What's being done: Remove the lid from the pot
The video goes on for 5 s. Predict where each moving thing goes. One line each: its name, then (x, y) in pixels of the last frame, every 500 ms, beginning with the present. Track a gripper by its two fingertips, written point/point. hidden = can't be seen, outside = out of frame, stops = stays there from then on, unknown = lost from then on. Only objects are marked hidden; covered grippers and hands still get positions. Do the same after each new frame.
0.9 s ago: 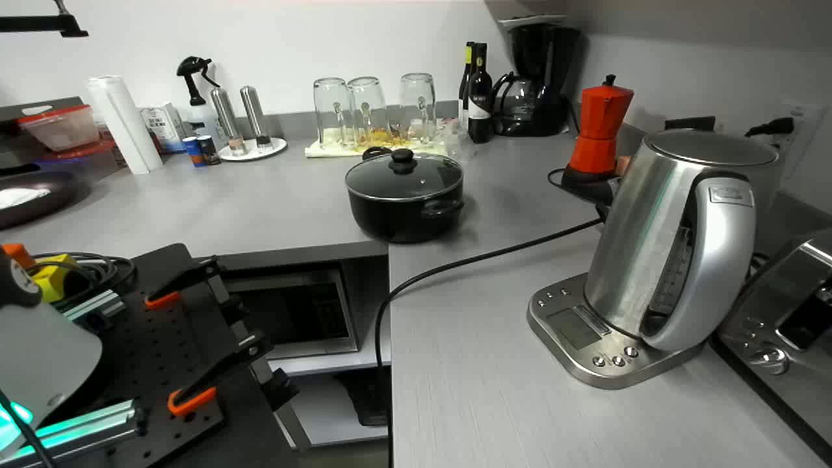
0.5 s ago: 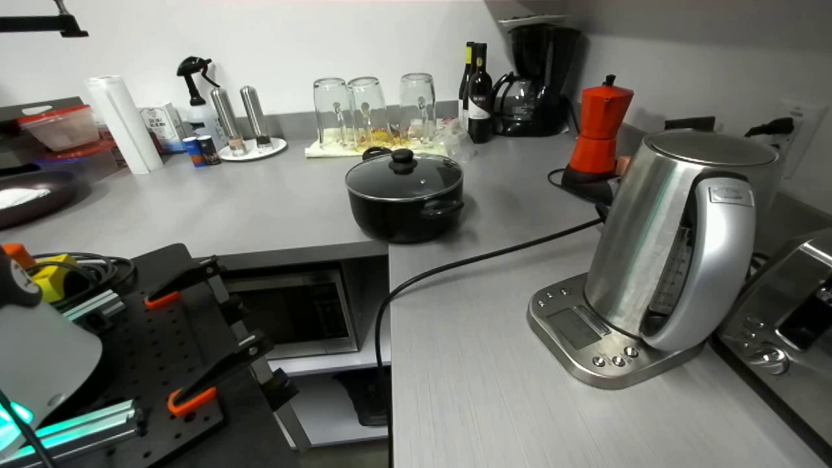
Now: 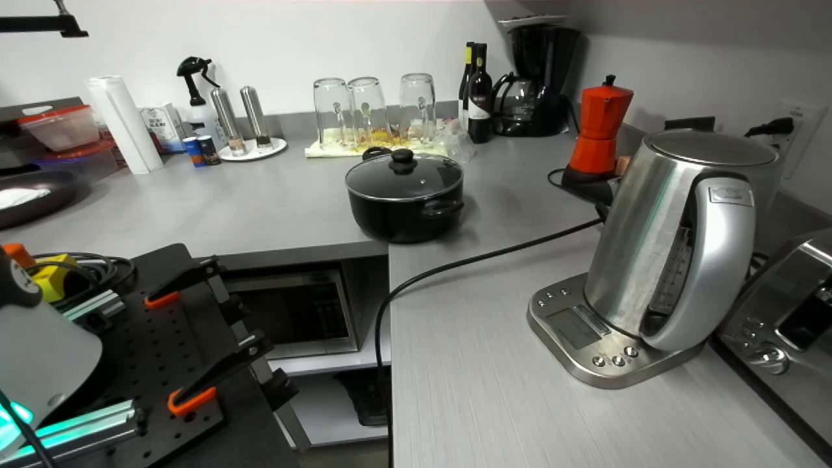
gripper: outside outside (447, 18)/(387, 20) (463, 59)/(409, 61) (455, 85)/(406, 85) (441, 112)/(396, 111) (433, 133)/(390, 132) (430, 149)/(388, 146) (428, 157)/(387, 155) (423, 165)/(392, 164) (419, 162)/(397, 162)

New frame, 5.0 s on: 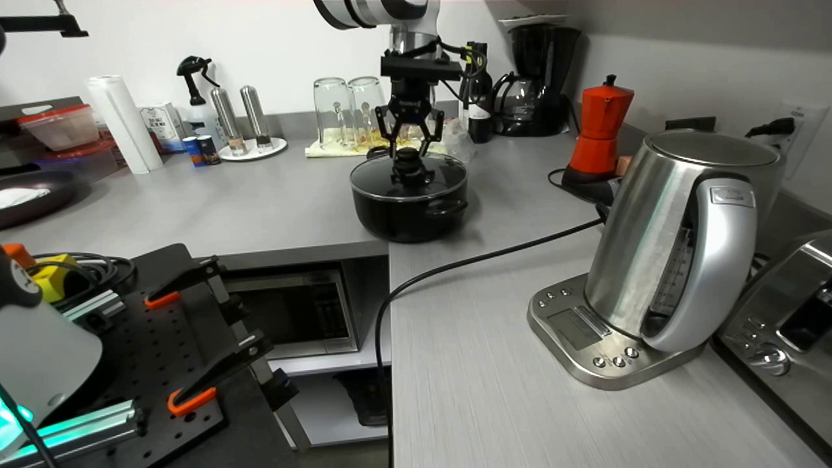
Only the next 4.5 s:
glass lid with black knob: (408, 174) (409, 166) (393, 156) (375, 146) (349, 147) (318, 167) (297, 187) (299, 194) (301, 200) (302, 204)
gripper: (419, 162)/(397, 162) (421, 152)/(398, 152) (410, 137)/(387, 140) (384, 131)/(363, 137) (355, 130)/(336, 138) (322, 150)/(304, 157) (301, 173)/(284, 180) (302, 187)/(285, 194) (306, 188)/(290, 195) (313, 180)/(284, 191)

